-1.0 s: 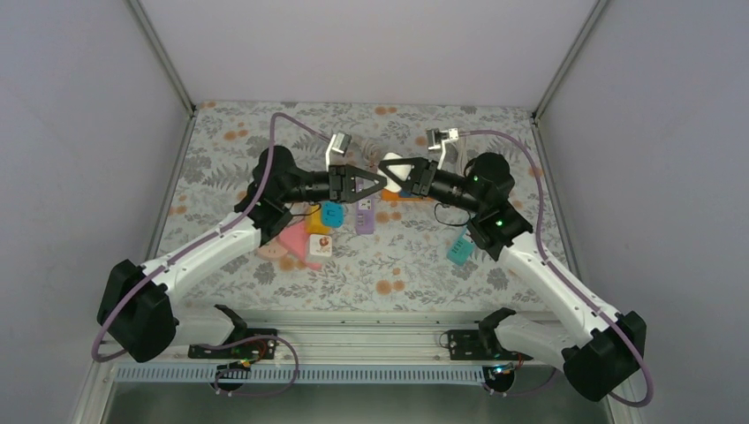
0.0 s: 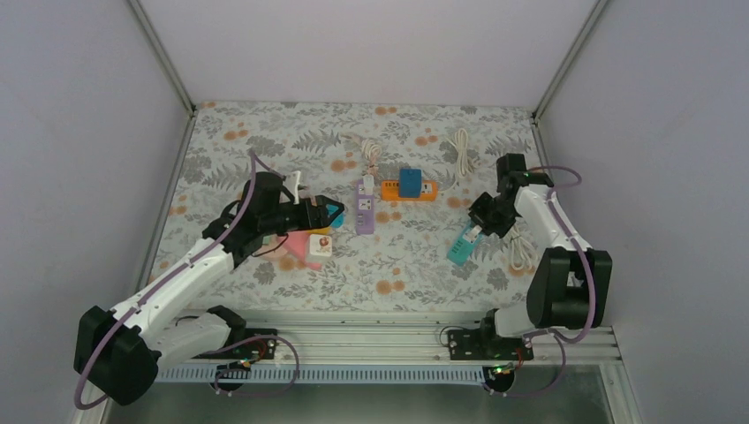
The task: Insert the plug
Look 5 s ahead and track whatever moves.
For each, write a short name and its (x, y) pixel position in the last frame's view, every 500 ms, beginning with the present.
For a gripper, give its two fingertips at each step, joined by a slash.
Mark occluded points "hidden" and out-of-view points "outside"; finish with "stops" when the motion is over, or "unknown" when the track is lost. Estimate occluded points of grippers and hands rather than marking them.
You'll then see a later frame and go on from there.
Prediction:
robot's right gripper: (473, 225)/(476, 228) (474, 228)/(477, 231) (473, 231)/(476, 234) (473, 233)/(477, 235) (473, 232)/(476, 234) (473, 232)/(476, 235) (472, 234)/(475, 237) (476, 234)/(480, 236) (475, 236)/(478, 238) (473, 233)/(484, 241) (476, 227)/(481, 231)

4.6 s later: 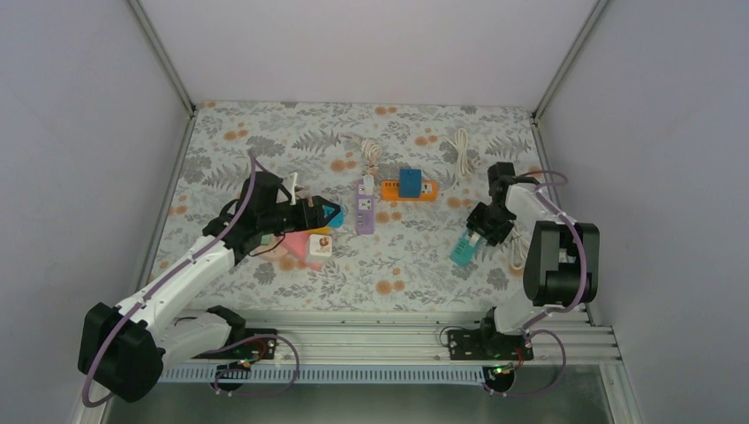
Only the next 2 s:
robot's left gripper: (316, 213)/(339, 208) (315, 214)/(338, 209) (312, 214)/(335, 209) (293, 189)/(324, 185) (226, 169)/(266, 164)
robot's right gripper: (472, 233)/(485, 241) (477, 229)/(479, 230) (475, 229)/(479, 232) (471, 189)/(501, 212) (510, 162)/(547, 182)

